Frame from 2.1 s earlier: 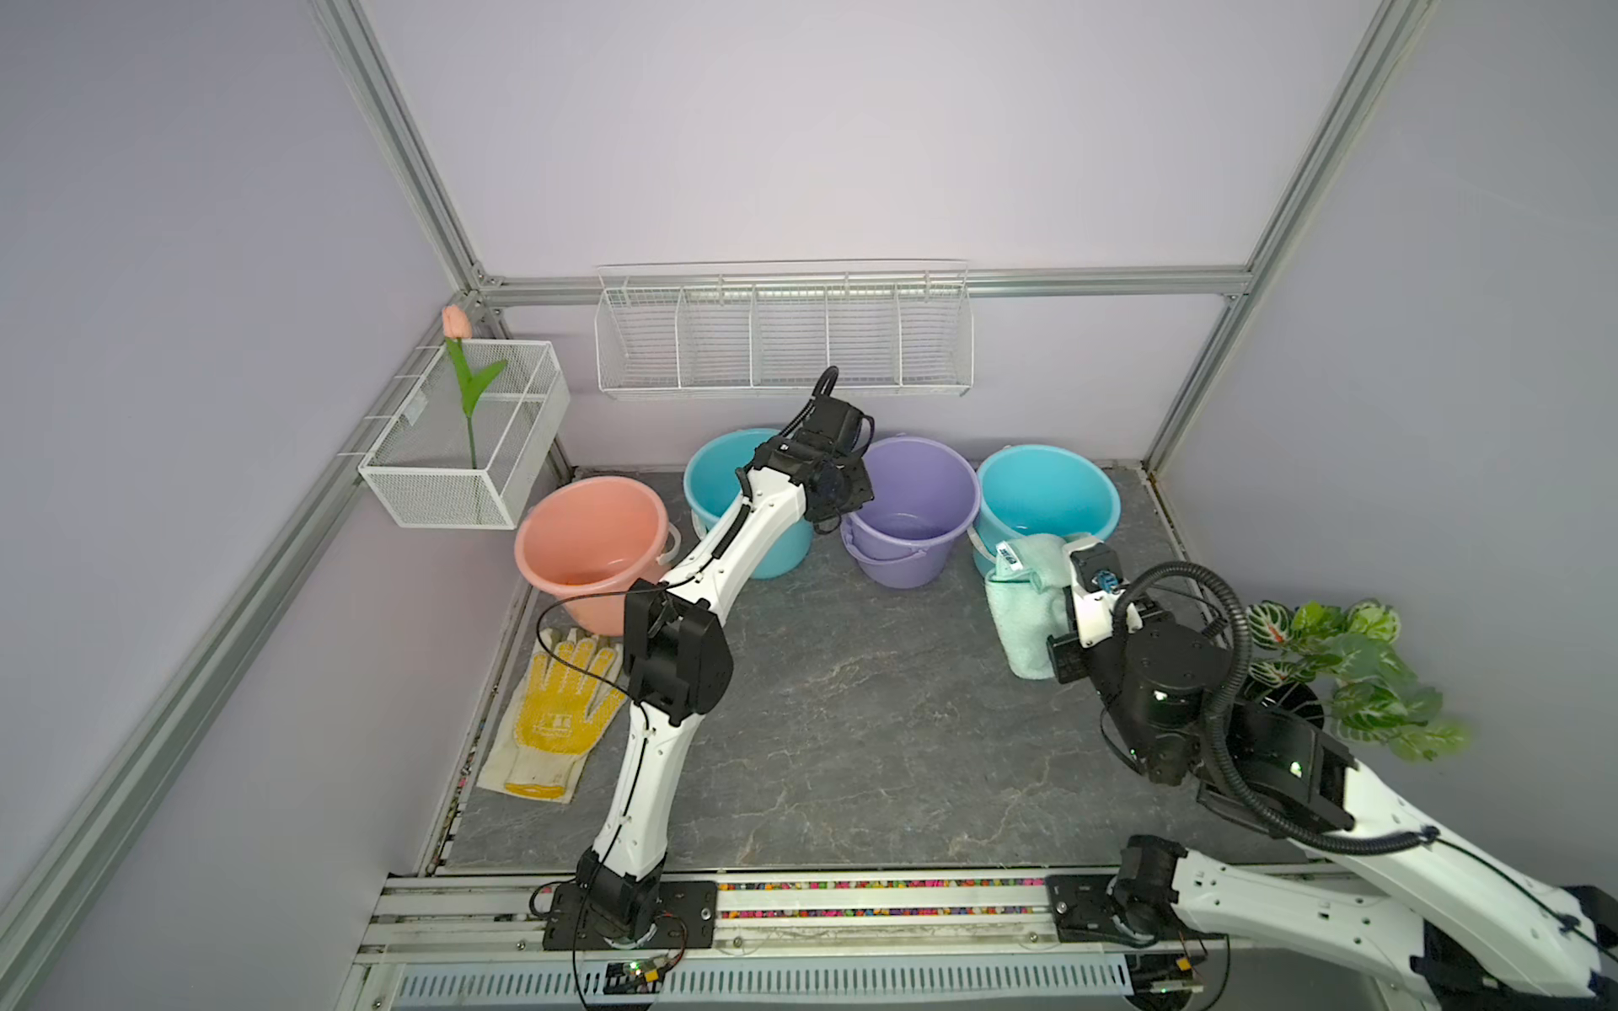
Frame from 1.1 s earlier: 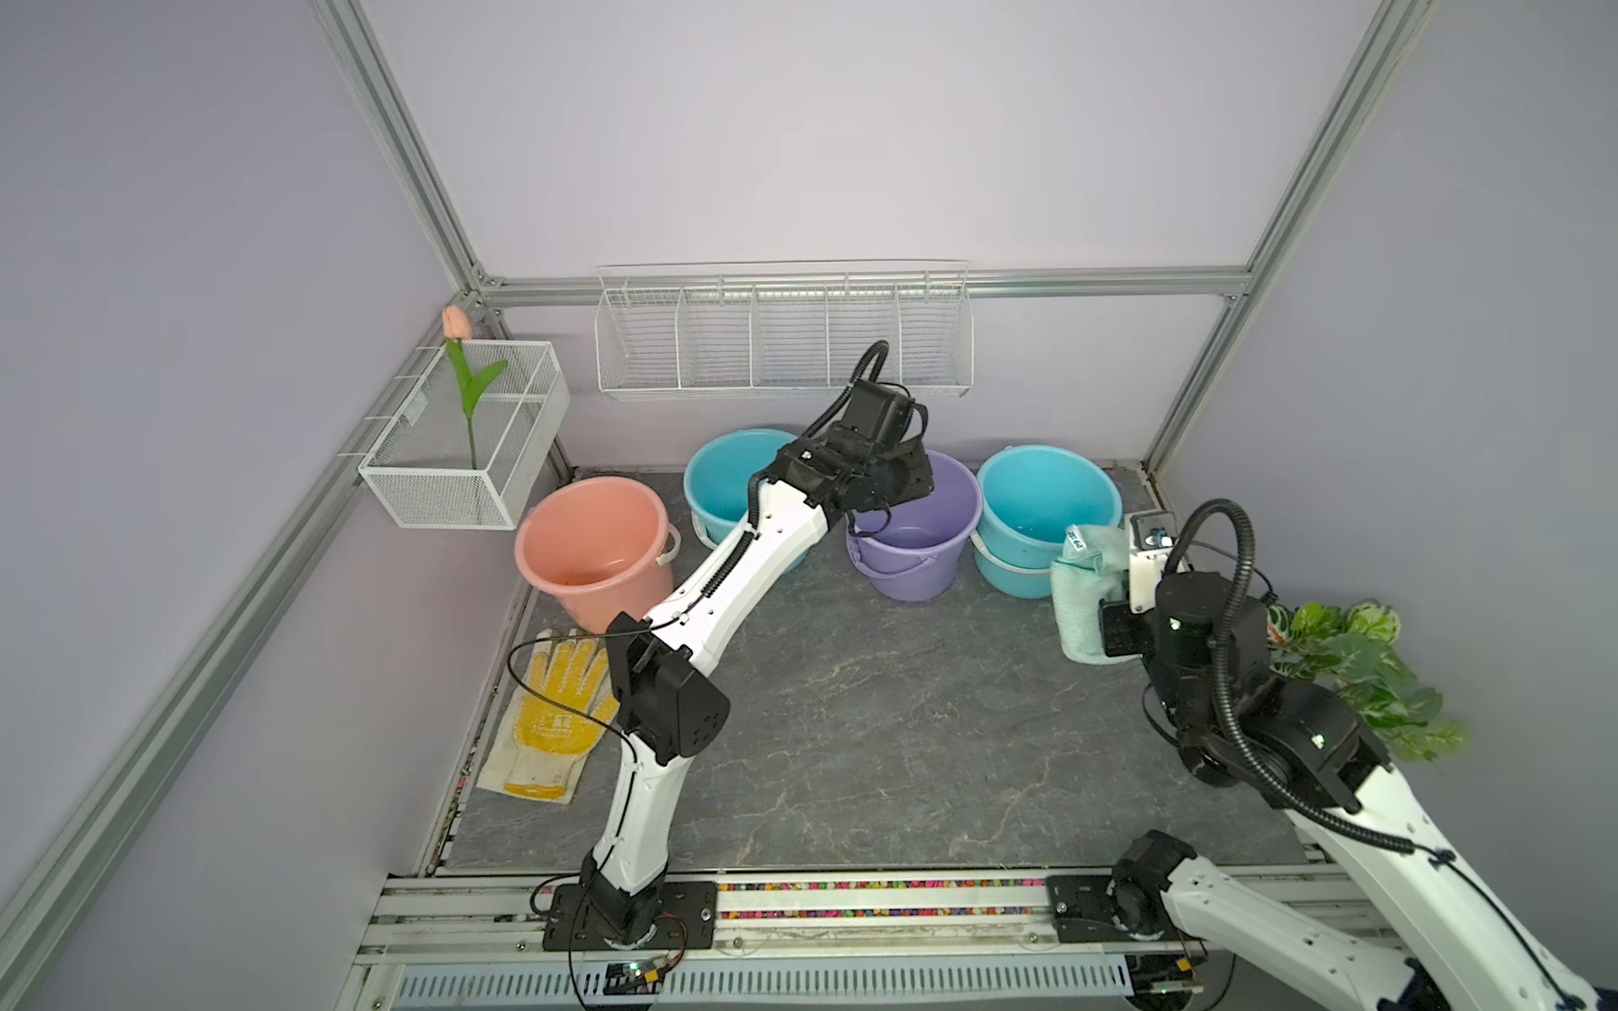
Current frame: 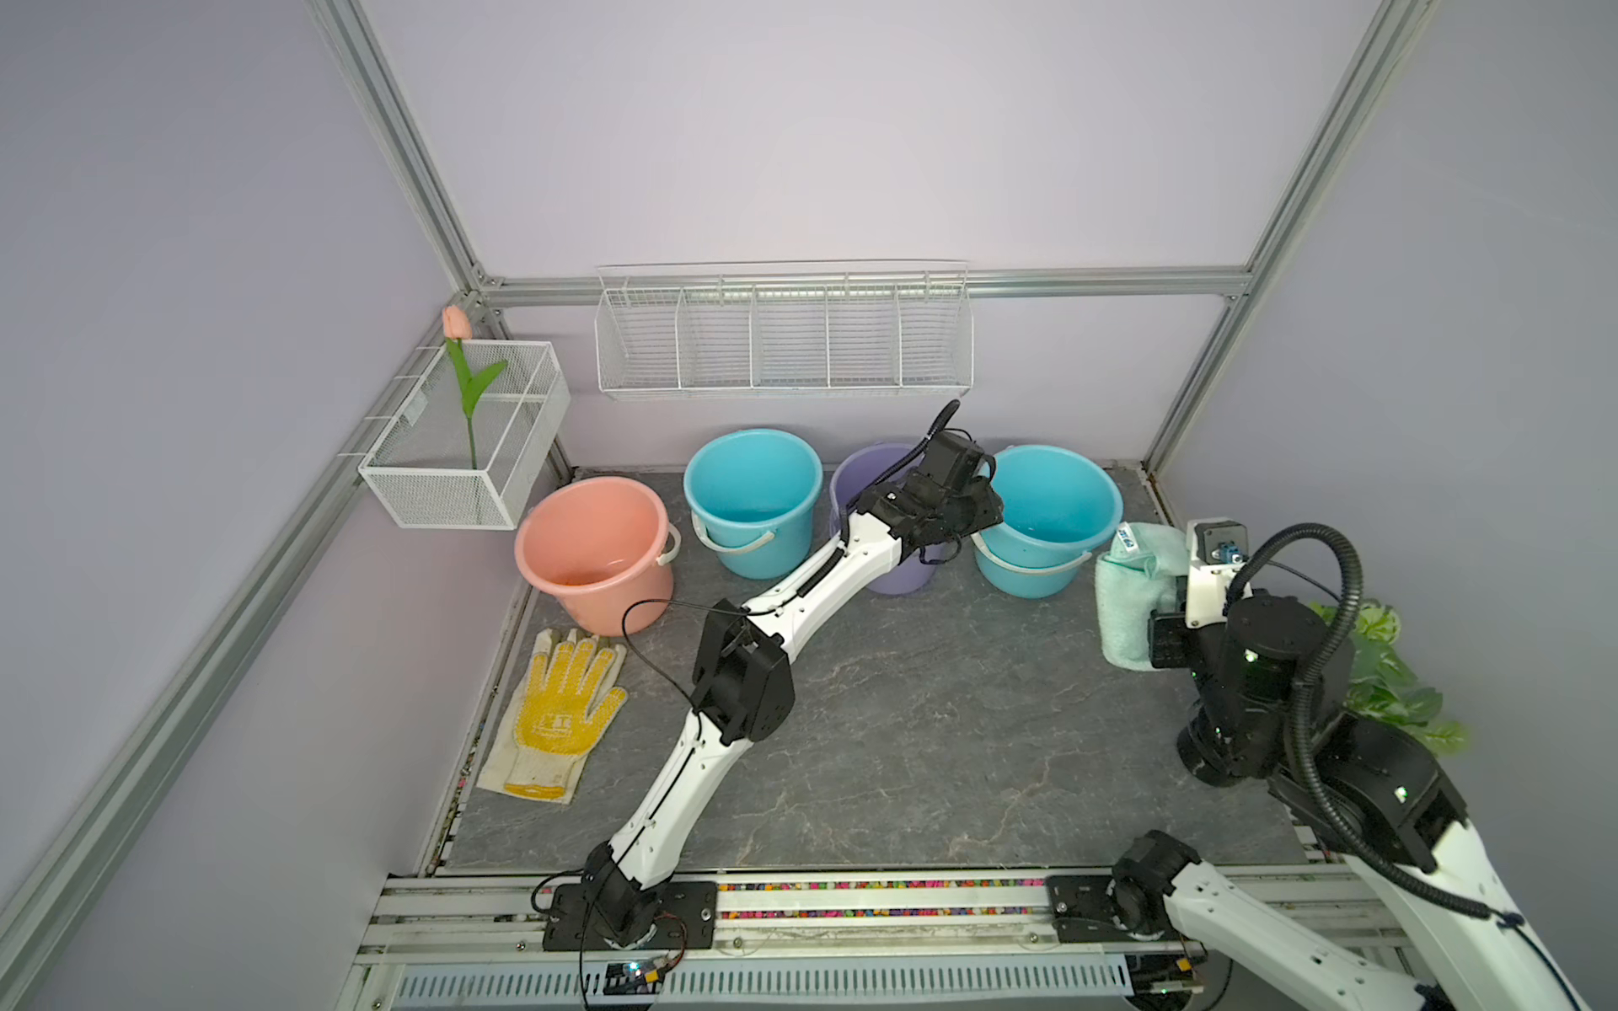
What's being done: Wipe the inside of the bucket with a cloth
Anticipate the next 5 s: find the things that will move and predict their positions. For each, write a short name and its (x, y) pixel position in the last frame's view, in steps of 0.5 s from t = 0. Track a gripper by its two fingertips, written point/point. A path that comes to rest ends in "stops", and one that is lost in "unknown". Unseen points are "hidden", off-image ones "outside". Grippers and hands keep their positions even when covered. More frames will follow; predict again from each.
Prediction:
blue bucket: (1044, 518) (1051, 521) (1058, 525) (1057, 561) (1011, 618) (942, 698) (918, 711) (918, 725) (920, 725) (915, 712) (906, 700)
mint green cloth: (1138, 594) (1140, 594) (1142, 594) (1139, 594) (1103, 600) (1022, 624) (1004, 634) (992, 644) (984, 652) (948, 685) (911, 715)
robot's left gripper: (982, 517)/(1008, 507) (993, 523)/(1016, 511) (1001, 539)/(1017, 532) (998, 574)/(1005, 572) (949, 609)/(957, 609) (855, 685)/(864, 686) (822, 692)/(840, 697) (834, 692)/(846, 696) (839, 693)/(845, 694) (836, 668)/(843, 670) (828, 668)/(835, 670)
robot's right gripper: (1180, 568)/(1186, 568) (1183, 569)/(1190, 568) (1186, 569)/(1192, 568) (1183, 568)/(1189, 568) (1141, 567)/(1146, 566) (1036, 593)/(1040, 592) (1020, 601)/(1024, 599) (1007, 611)/(1012, 609) (998, 616)/(1002, 614) (954, 649)/(957, 645) (902, 684)/(901, 679)

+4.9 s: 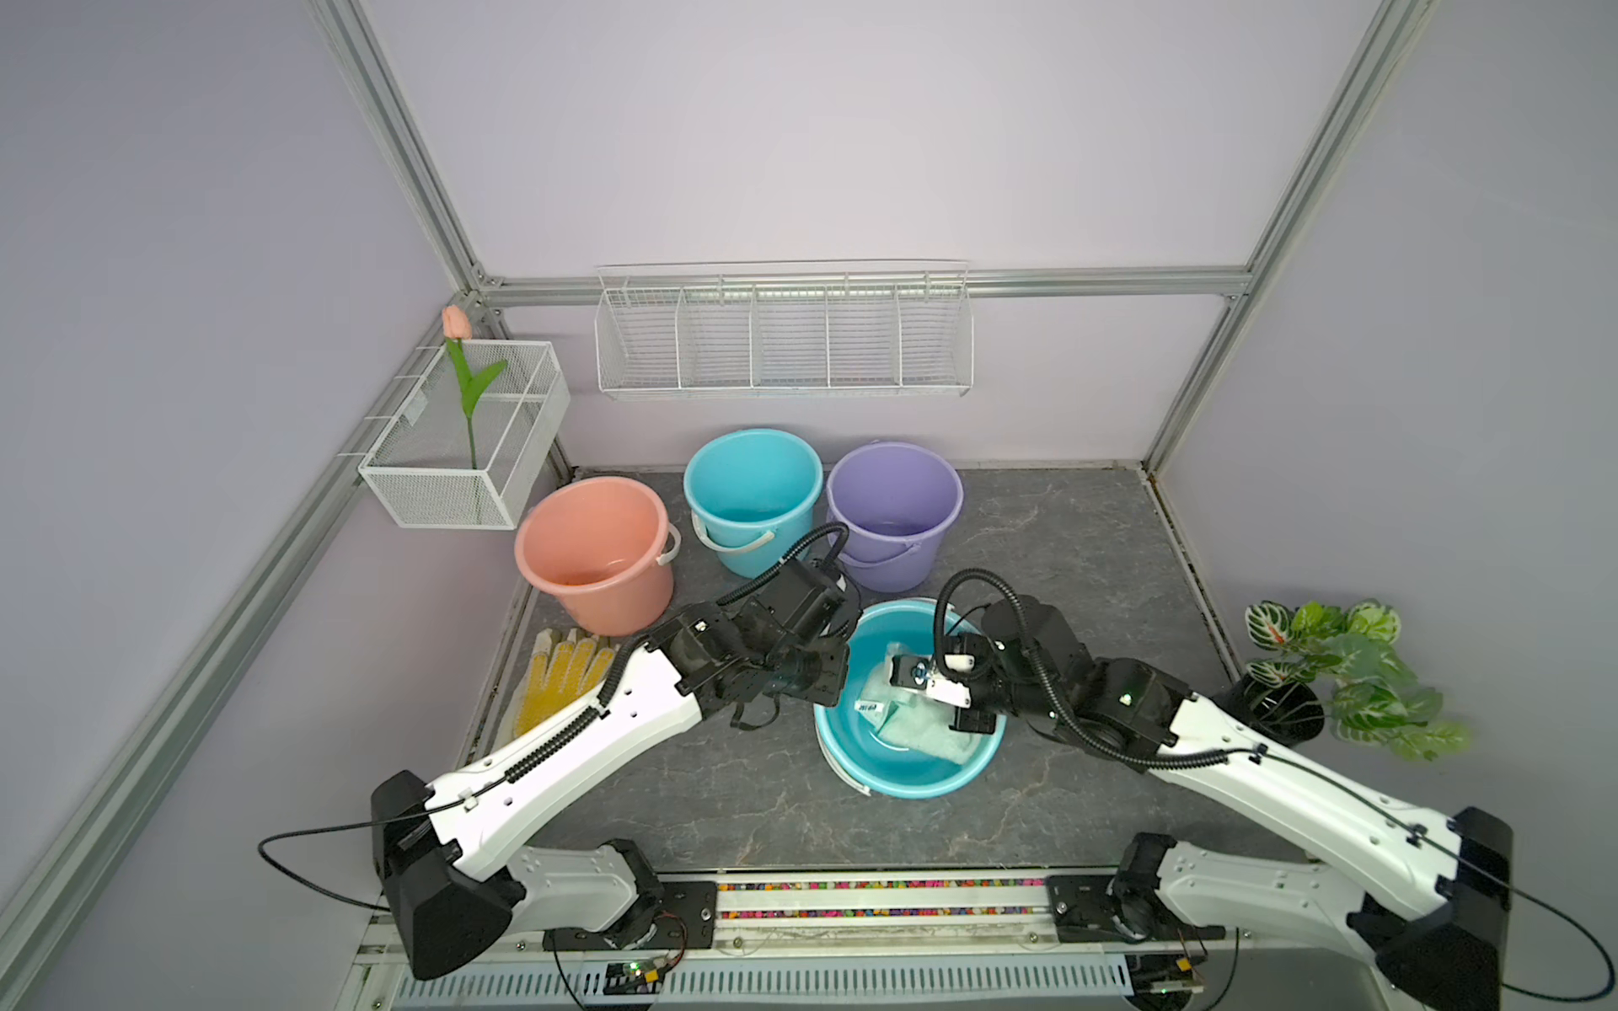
blue bucket: (910, 700) (900, 705) (900, 707) (907, 709) (918, 725) (913, 736) (913, 726) (913, 717) (917, 729) stops
mint green cloth: (918, 713) (888, 715) (881, 709) (892, 713) (915, 745) (920, 766) (910, 746) (900, 727) (914, 748) (935, 779) (892, 753)
robot's right gripper: (911, 677)/(912, 672) (864, 698)/(863, 694) (850, 664)/(848, 660) (900, 666)/(898, 663) (921, 731)/(918, 728) (883, 767)/(880, 763) (863, 684)/(862, 680) (897, 672)/(895, 669) (930, 723)/(927, 720) (907, 786)/(905, 782) (863, 734)/(862, 730)

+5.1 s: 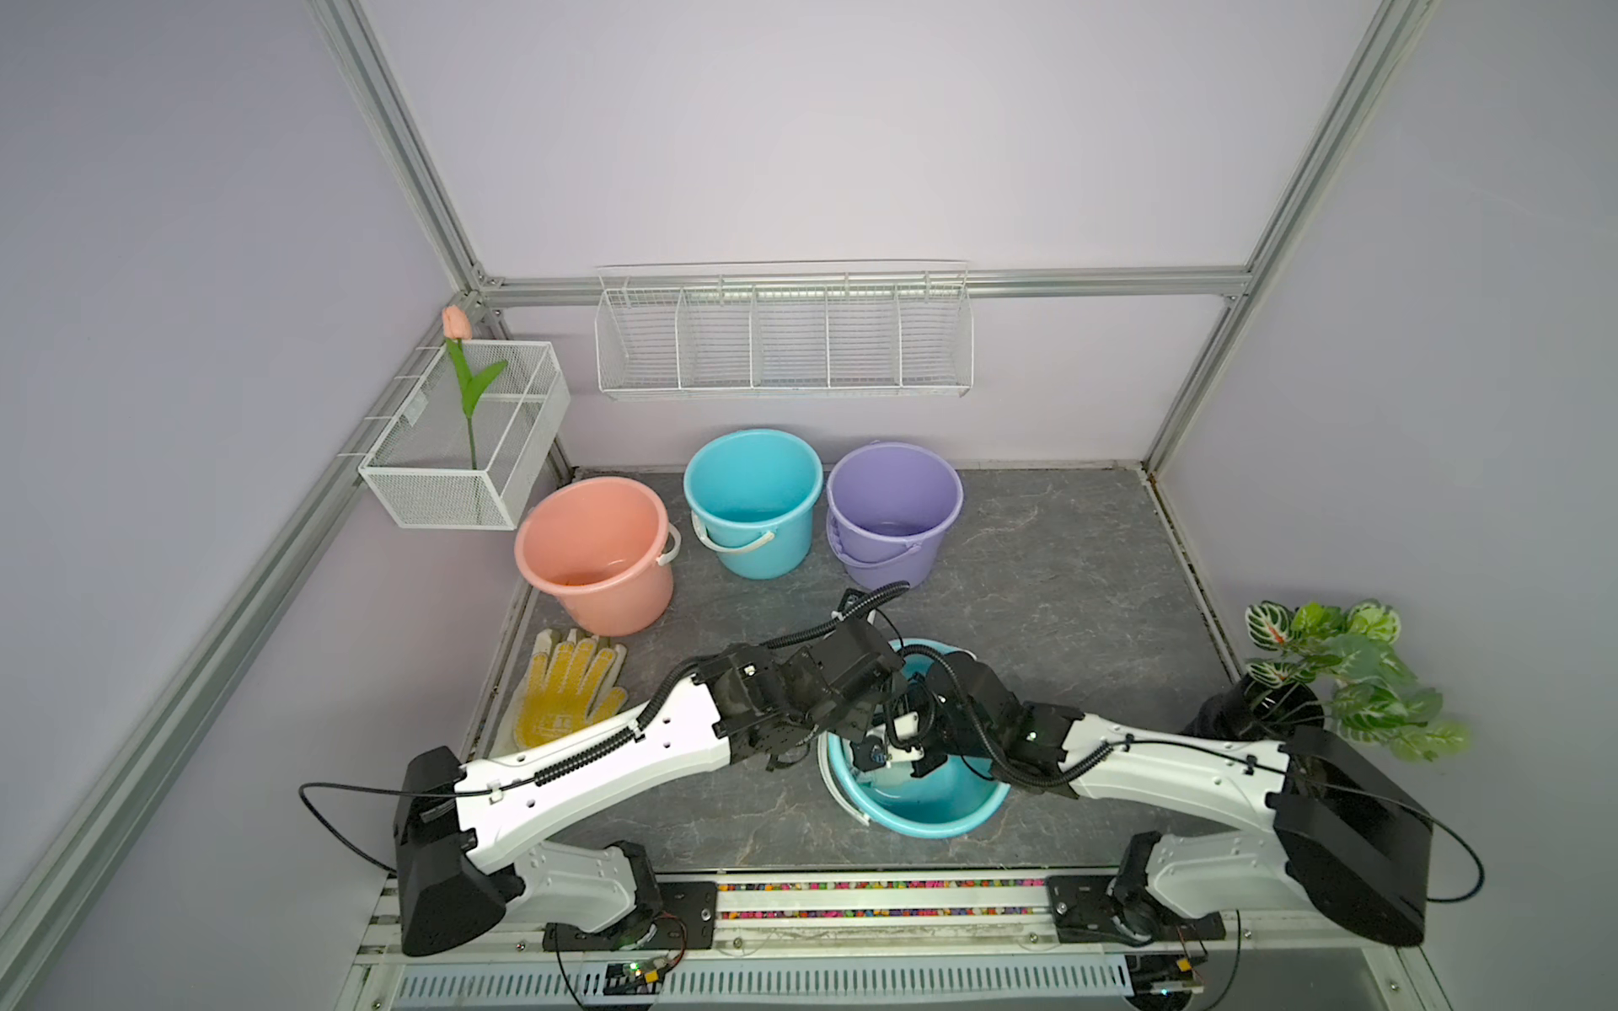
mint green cloth: (885, 748) (892, 726) (920, 746) (941, 762) (927, 734) (914, 707) (899, 688) (887, 707) (886, 720) (892, 702) (900, 701)
robot's right gripper: (863, 726)/(862, 721) (887, 687)/(886, 684) (931, 709)/(928, 706) (930, 765)/(927, 761) (892, 773)/(890, 769) (912, 707)/(911, 702) (895, 654)/(894, 651) (875, 679)/(873, 677) (870, 696)/(867, 693) (892, 678)/(890, 674) (924, 650)/(922, 647)

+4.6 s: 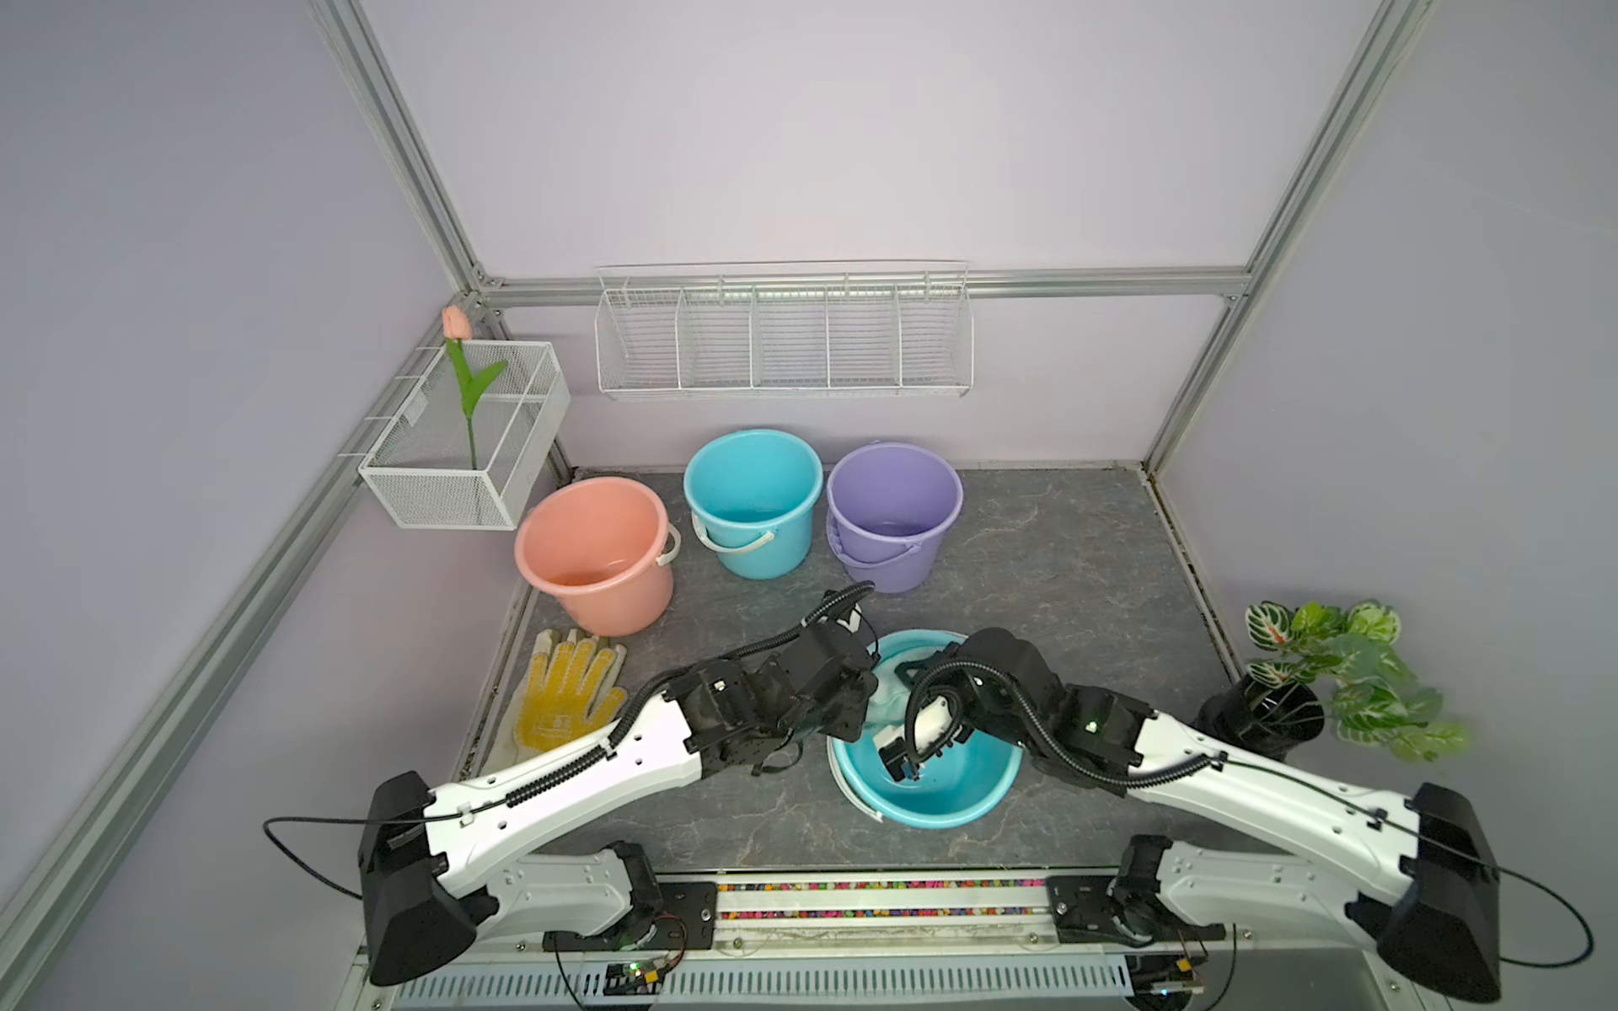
mint green cloth: (895, 695) (902, 703) (906, 716) (896, 730) (905, 719) (931, 718) (961, 734) (951, 754) (924, 764) (913, 764) (929, 751)
robot's right gripper: (900, 672)/(899, 668) (929, 650)/(926, 647) (913, 678)/(910, 675) (900, 700)/(897, 697) (907, 697)/(905, 694) (939, 675)/(938, 670) (969, 700)/(971, 695) (964, 739)/(967, 735) (942, 752)/(945, 749) (930, 760)/(933, 757) (941, 729)/(944, 726)

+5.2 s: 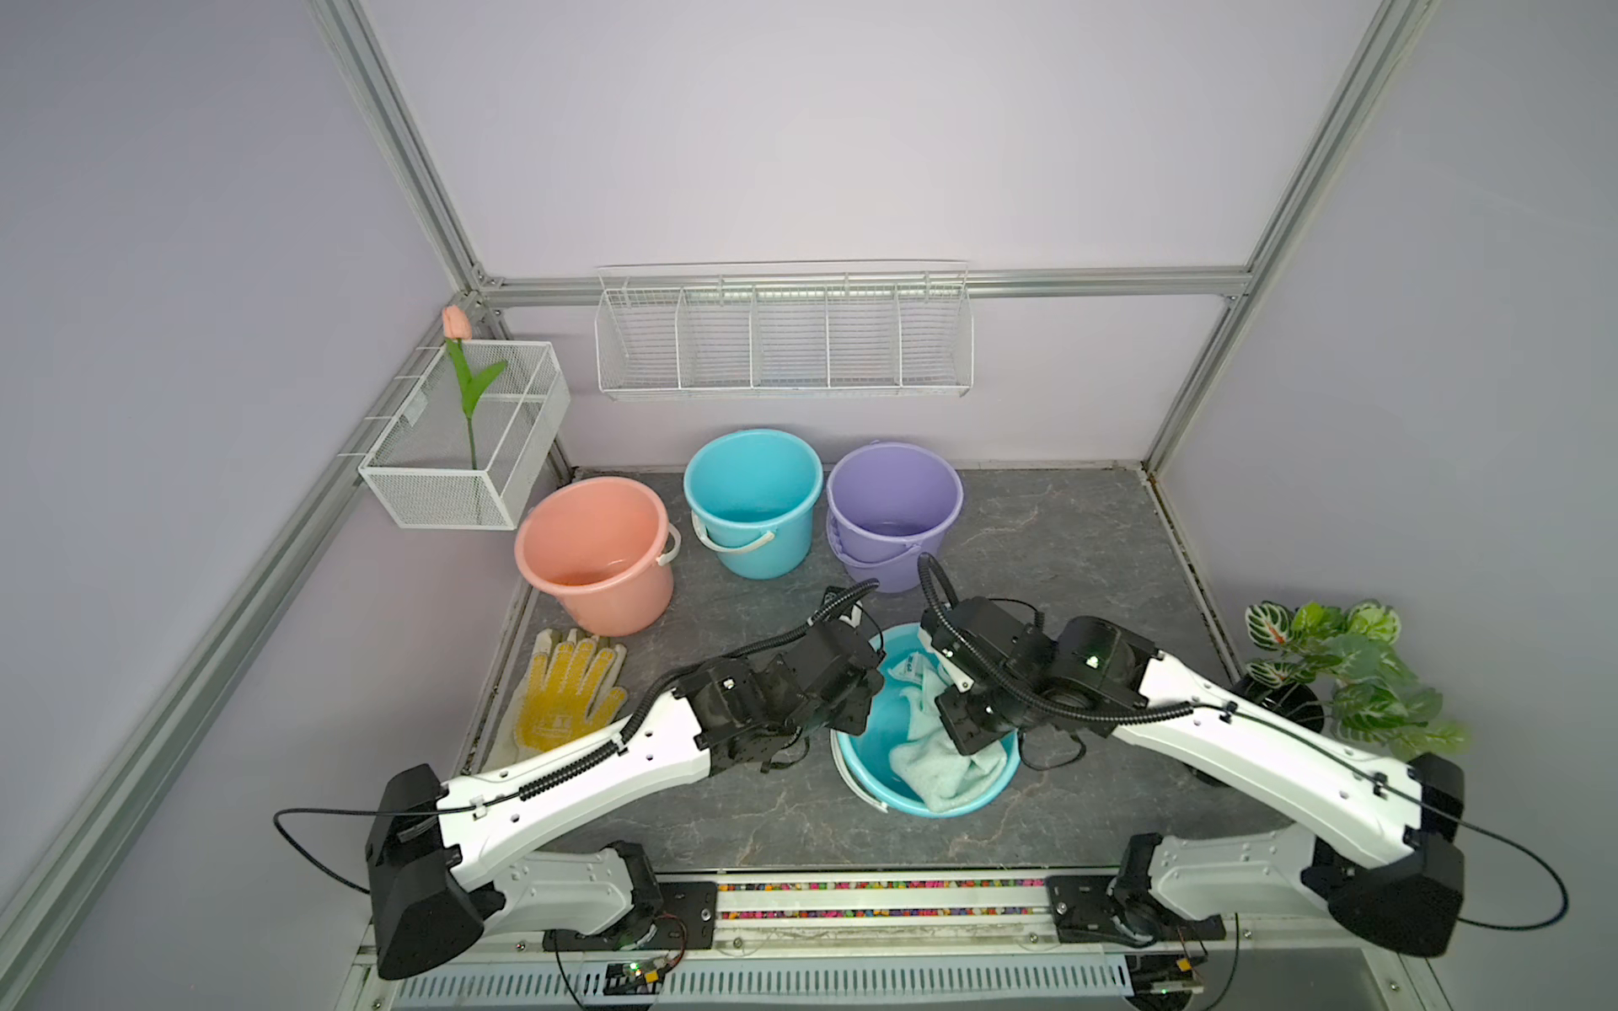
blue bucket: (925, 720) (927, 720) (927, 720) (927, 717) (930, 715) (930, 715) (930, 711) (935, 703) (925, 695) (946, 693) (950, 680)
mint green cloth: (941, 743) (923, 751) (907, 755) (903, 752) (905, 748) (895, 736) (893, 726) (900, 733) (895, 728) (905, 720) (913, 706)
robot's right gripper: (949, 716)/(952, 714) (941, 754)/(944, 753) (897, 775)/(900, 774) (891, 774)/(895, 774) (902, 757)/(906, 757) (885, 721)/(888, 722) (873, 699)/(876, 701) (886, 720)/(888, 723) (875, 722)/(878, 725) (900, 711)/(903, 714) (907, 691)/(910, 693)

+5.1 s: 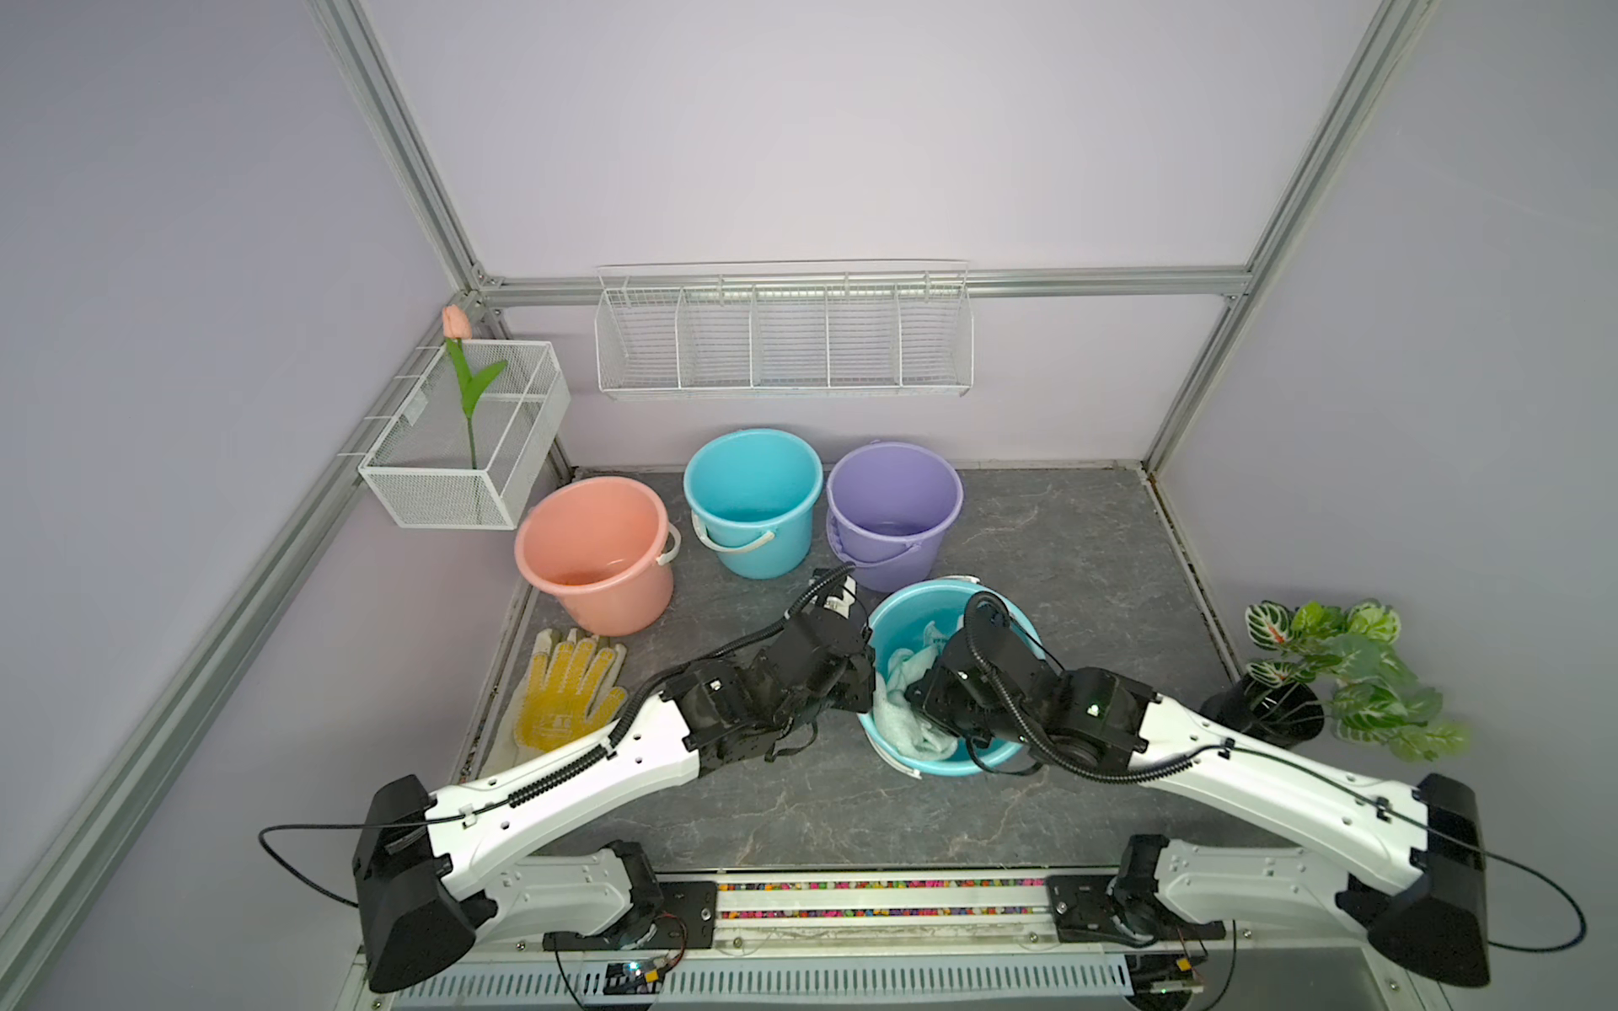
blue bucket: (951, 677) (928, 709) (929, 722) (929, 735) (925, 741) (923, 748) (920, 751) (915, 730) stops
mint green cloth: (915, 703) (918, 681) (924, 669) (913, 688) (887, 703) (885, 741) (880, 746) (890, 703) (907, 694) (900, 719) (885, 744)
robot's left gripper: (863, 656)/(870, 657) (847, 676)/(854, 677) (851, 683)/(858, 685) (855, 693)/(862, 695) (852, 695)/(859, 698) (856, 696)/(863, 699) (851, 698)/(858, 701) (841, 686)/(847, 688) (839, 685)/(846, 687) stops
robot's right gripper: (908, 689)/(912, 691) (916, 645)/(920, 645) (933, 670)/(934, 665) (911, 672)/(909, 671) (879, 689)/(876, 687) (873, 725)/(870, 724) (869, 728)/(866, 726) (888, 693)/(885, 691) (924, 664)/(921, 661) (910, 684)/(907, 682) (892, 717)/(890, 715)

